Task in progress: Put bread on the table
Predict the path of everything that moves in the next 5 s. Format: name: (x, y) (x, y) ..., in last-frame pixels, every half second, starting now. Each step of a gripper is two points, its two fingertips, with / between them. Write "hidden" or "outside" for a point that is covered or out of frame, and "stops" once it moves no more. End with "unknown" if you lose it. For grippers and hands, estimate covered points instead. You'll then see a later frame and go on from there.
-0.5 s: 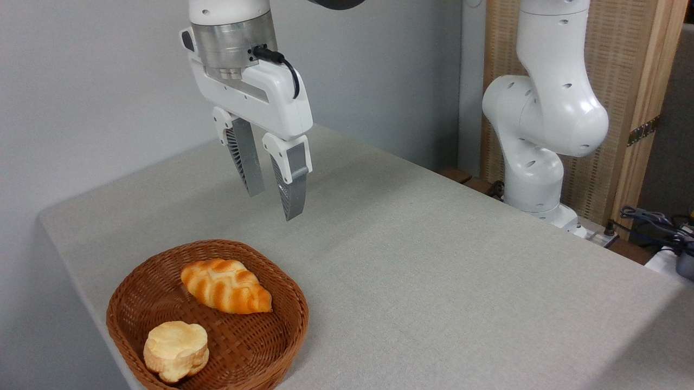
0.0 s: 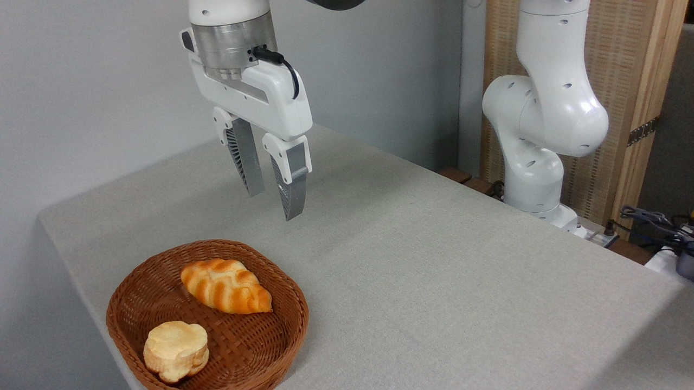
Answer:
gripper: (256, 194)/(293, 218) (250, 198)/(287, 222) (243, 202)/(280, 227) (217, 218)/(257, 241) (166, 249)/(213, 267) (147, 262)/(189, 285) (144, 294)/(185, 317) (154, 323)/(193, 343) (158, 333)/(196, 353) (158, 336)/(195, 358) (158, 339)/(193, 361)

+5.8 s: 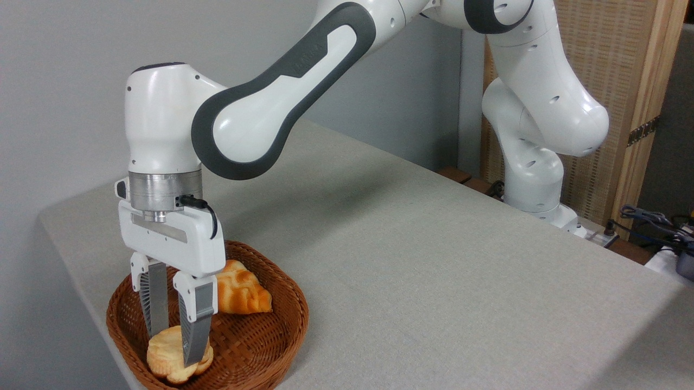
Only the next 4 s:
round bread roll: (180, 354) (181, 341) (185, 319) (222, 261) (297, 216) (361, 238) (391, 258) (375, 273) (375, 273)
gripper: (158, 343)/(191, 365) (163, 330)/(187, 347) (169, 307)/(188, 321) (207, 251)/(226, 263) (261, 197)/(280, 210) (268, 190)/(292, 208) (272, 186)/(300, 207) (268, 187)/(297, 207) (245, 190)/(282, 209)

